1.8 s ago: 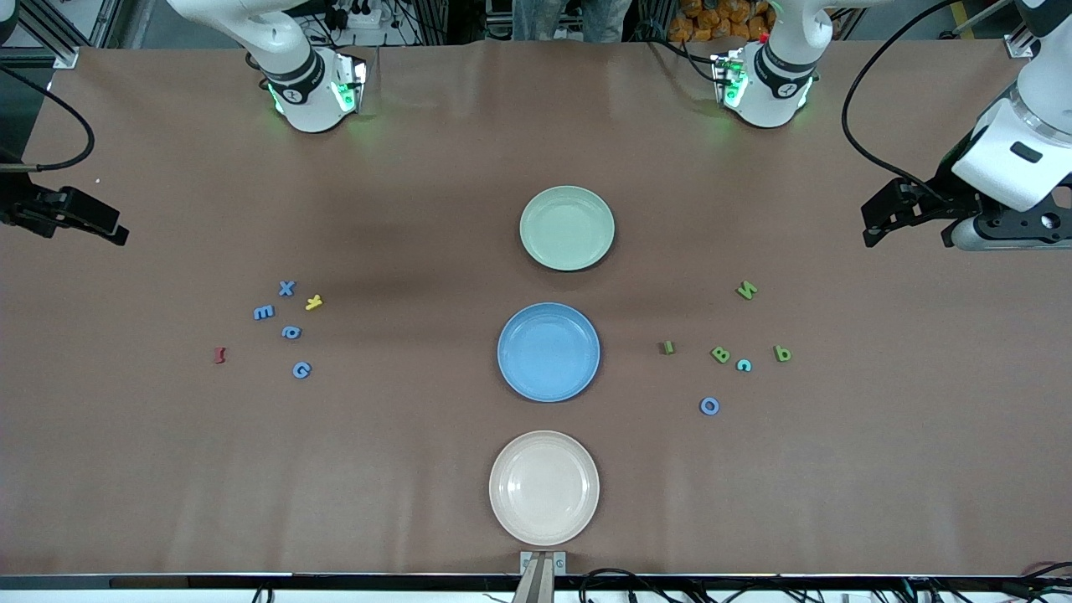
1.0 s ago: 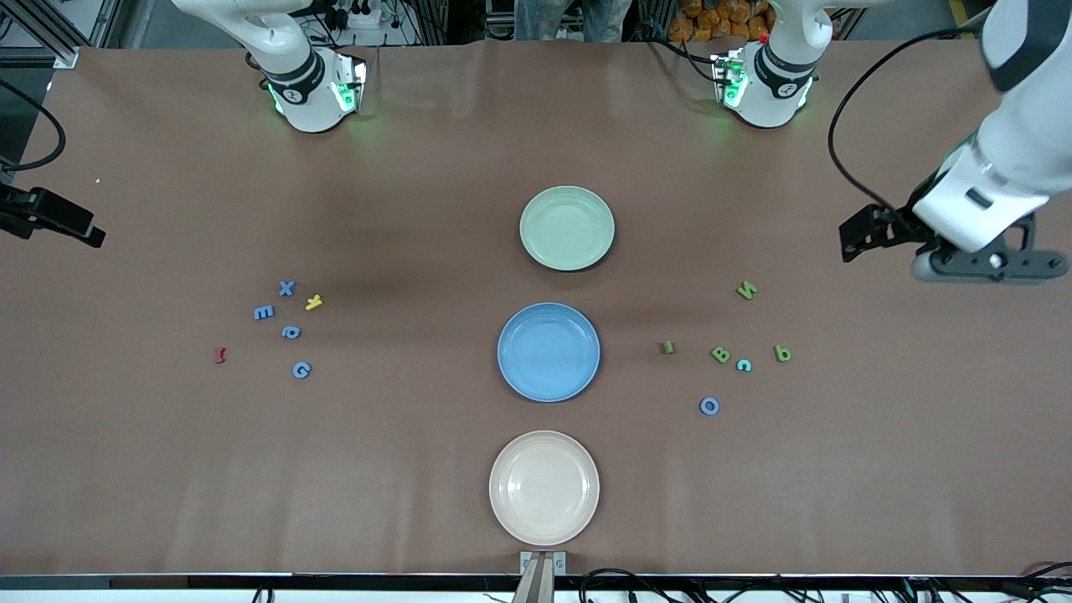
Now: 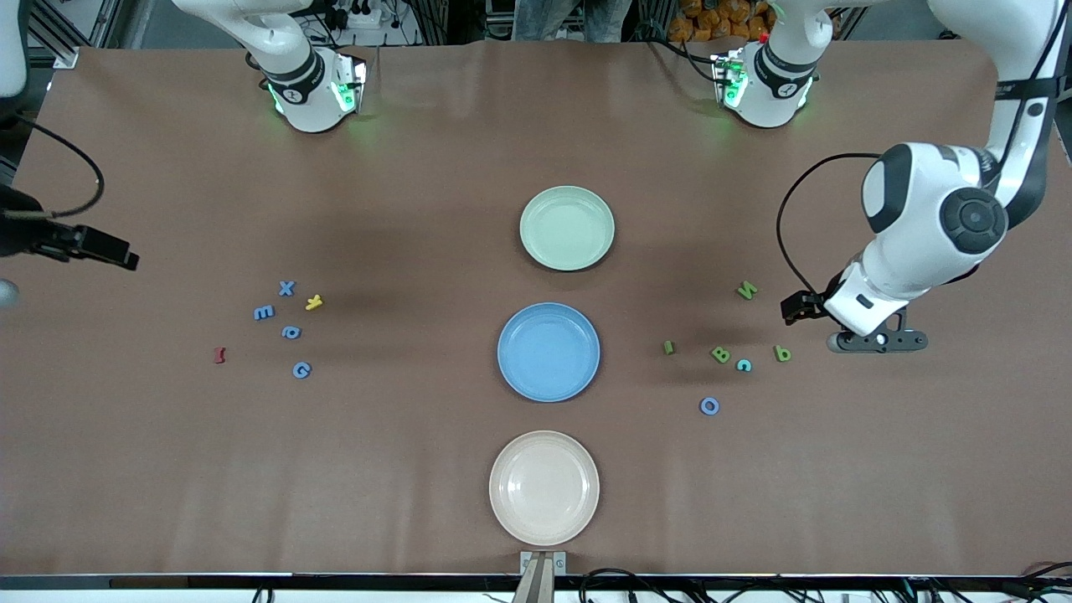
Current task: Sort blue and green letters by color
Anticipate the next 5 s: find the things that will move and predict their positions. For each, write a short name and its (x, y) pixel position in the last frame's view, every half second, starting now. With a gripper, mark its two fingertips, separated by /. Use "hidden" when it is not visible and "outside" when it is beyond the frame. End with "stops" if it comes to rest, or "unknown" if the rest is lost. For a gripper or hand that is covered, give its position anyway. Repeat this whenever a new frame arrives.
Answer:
robot's left gripper: (789, 322)/(840, 321) (770, 332)/(816, 332) (773, 343)/(818, 342) (769, 346)/(813, 343) (770, 348)/(813, 344) (770, 349)/(813, 344) (768, 352)/(810, 345) (766, 359)/(807, 352) stops
robot's right gripper: (76, 257)/(137, 265) (139, 291)/(187, 300) (185, 294)/(227, 304) (223, 292)/(263, 301) (239, 282)/(277, 290) (253, 288)/(291, 296) (259, 284)/(296, 291) (267, 285)/(300, 292) (277, 289)/(296, 292) stops

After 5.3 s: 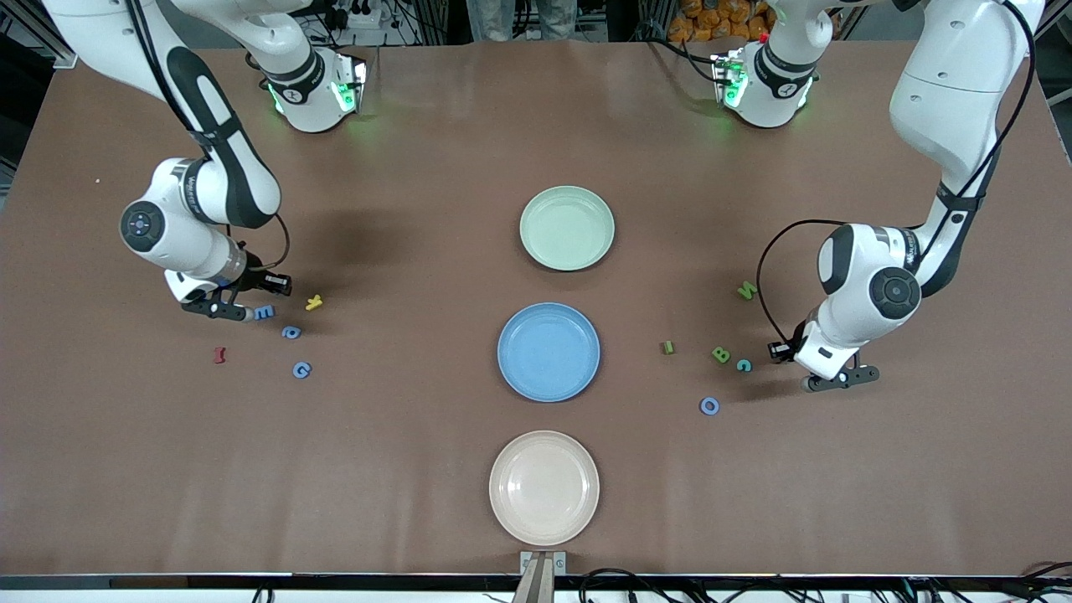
robot's left gripper: (778, 361)/(792, 358) (778, 363)/(790, 360) (763, 385)/(776, 382) (690, 371)/(702, 367) (591, 301)/(603, 297) (561, 254)/(573, 251) (556, 257)/(583, 249) (630, 328)/(673, 314) (649, 354)/(689, 339) stops
robot's right gripper: (276, 289)/(287, 291) (275, 310)/(287, 314) (348, 348)/(360, 353) (424, 367)/(436, 372) (495, 352)/(507, 357) (527, 340)/(543, 348) (504, 338)/(540, 357) (417, 360)/(456, 378) (317, 352)/(361, 365) (237, 329)/(276, 350) (224, 319)/(250, 352)

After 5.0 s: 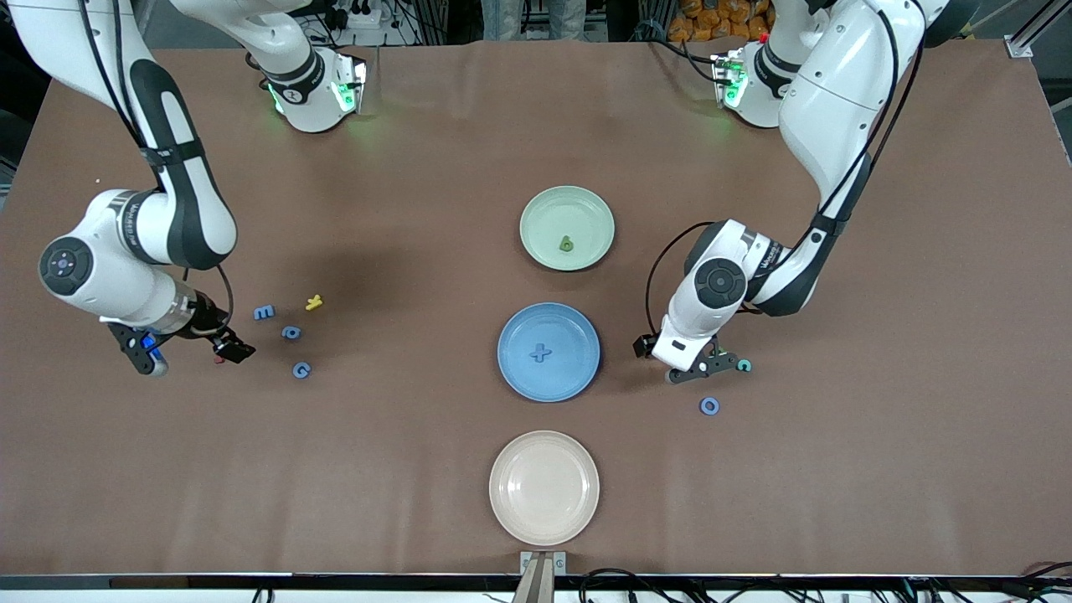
robot's left gripper: (647, 354)/(687, 343) (651, 354)/(680, 344) (663, 351)/(668, 350) (647, 340)/(652, 338) (586, 274)/(590, 272) (555, 230)/(563, 226) (573, 270)/(608, 251) (638, 325)/(674, 298) (677, 348)/(710, 321) (699, 360)/(730, 332) (700, 366)/(729, 338)
robot's right gripper: (225, 319)/(250, 351) (238, 304)/(252, 340) (248, 292)/(261, 327) (253, 291)/(265, 321) (258, 304)/(262, 315) (258, 308)/(263, 318) (254, 327)/(264, 333) (305, 344)/(318, 346) (406, 359)/(420, 356) (480, 366)/(493, 361) (519, 348)/(541, 341)

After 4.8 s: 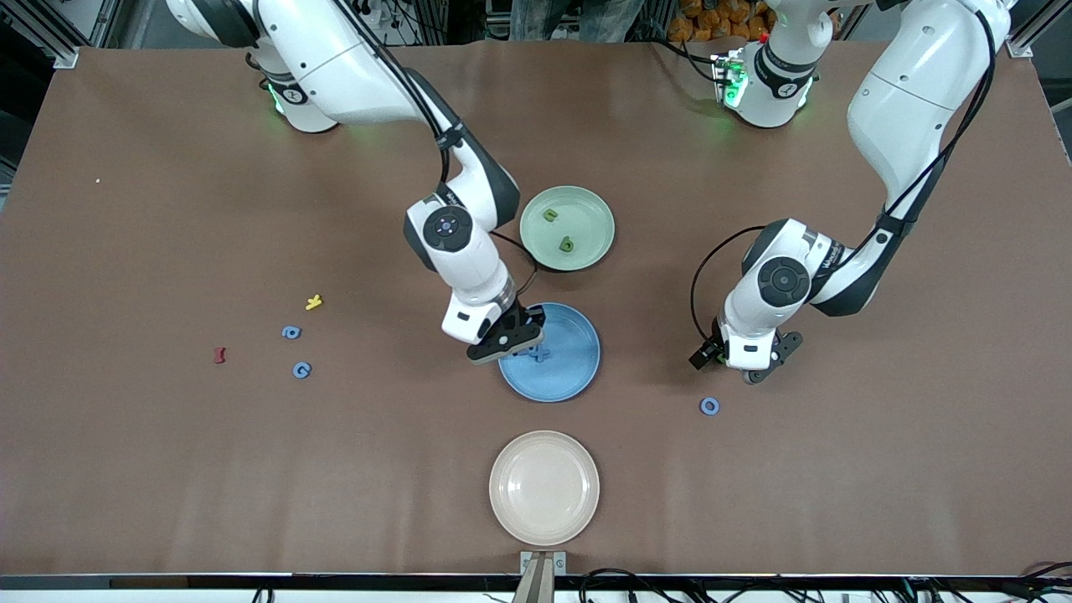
robot's left gripper: (700, 362)/(730, 334) (702, 367)/(730, 340) (706, 366)/(726, 347) (710, 365)/(719, 356) (687, 366)/(695, 358) (606, 328)/(615, 320) (552, 278)/(561, 271) (563, 256)/(577, 248) (568, 272)/(604, 251) (596, 270)/(634, 248) (630, 270)/(667, 252)
robot's right gripper: (516, 351)/(530, 346) (501, 350)/(543, 338) (434, 366)/(480, 363) (325, 372)/(373, 372) (251, 356)/(299, 361) (251, 338)/(294, 345) (256, 326)/(297, 335) (257, 326)/(297, 335) (263, 327)/(300, 336) (278, 333)/(296, 337) (279, 335)/(294, 338)

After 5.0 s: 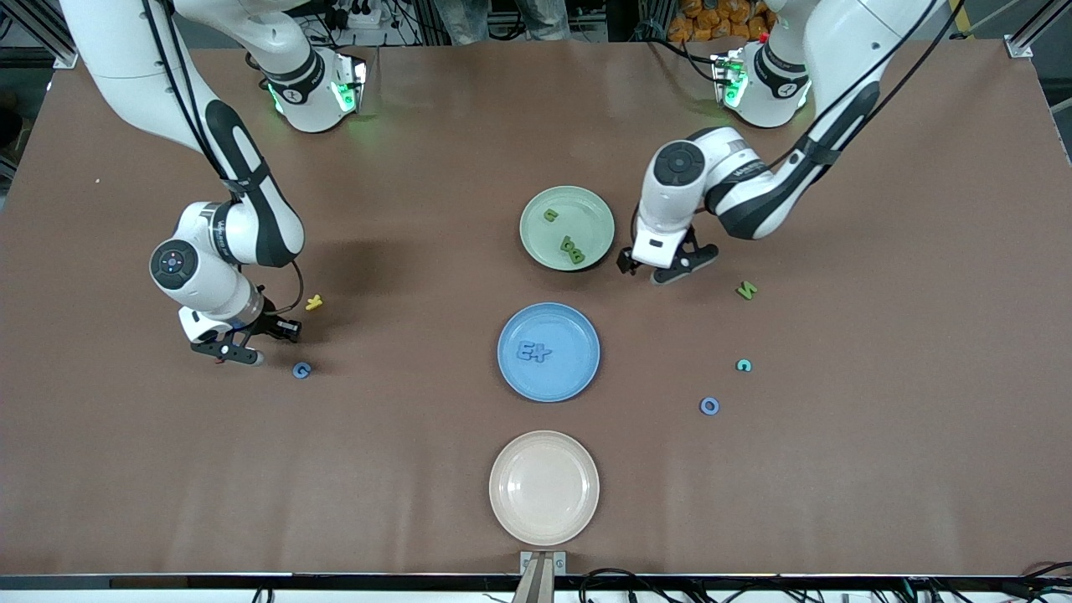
robot's left gripper: (632, 271)/(669, 253) (672, 286)/(709, 266) (716, 306)/(752, 285) (741, 306)/(775, 280) (769, 308)/(799, 278) (748, 311)/(775, 281) (736, 297)/(763, 268) (738, 298)/(762, 269) (737, 301)/(760, 273) (742, 298)/(752, 286) (736, 317)/(745, 306)
robot's right gripper: (279, 335)/(294, 338) (279, 345)/(294, 350) (343, 358)/(357, 366) (439, 360)/(452, 369) (512, 346)/(525, 356) (540, 326)/(560, 343) (503, 331)/(538, 354) (413, 369)/(454, 386) (331, 383)/(376, 392) (290, 387)/(336, 389) (278, 382)/(322, 381)

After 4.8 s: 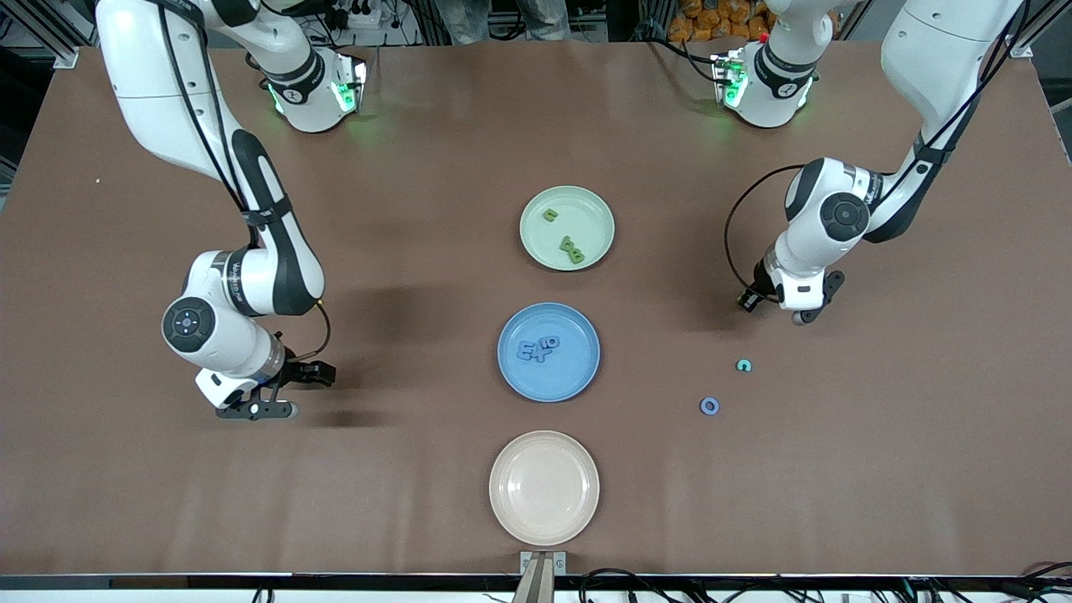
blue letter G: hidden hidden hidden hidden (301, 365) hidden hidden hidden hidden hidden (531, 335)
robot's left gripper: (742, 306)/(751, 295) (696, 332)/(705, 321) (598, 285)/(610, 276) (575, 241)/(587, 233) (554, 213)/(567, 205) (551, 232)/(585, 210) (650, 327)/(678, 292) (705, 365)/(732, 328) (734, 374)/(761, 338) (752, 364)/(790, 338) (770, 333)/(815, 317)
robot's right gripper: (283, 383)/(328, 382) (277, 378)/(321, 377) (281, 371)/(323, 369) (293, 372)/(310, 371) (293, 367)/(310, 367) (357, 361)/(373, 366) (434, 346)/(449, 352) (492, 335)/(508, 341) (521, 329)/(537, 335) (499, 329)/(539, 346) (426, 348)/(471, 357)

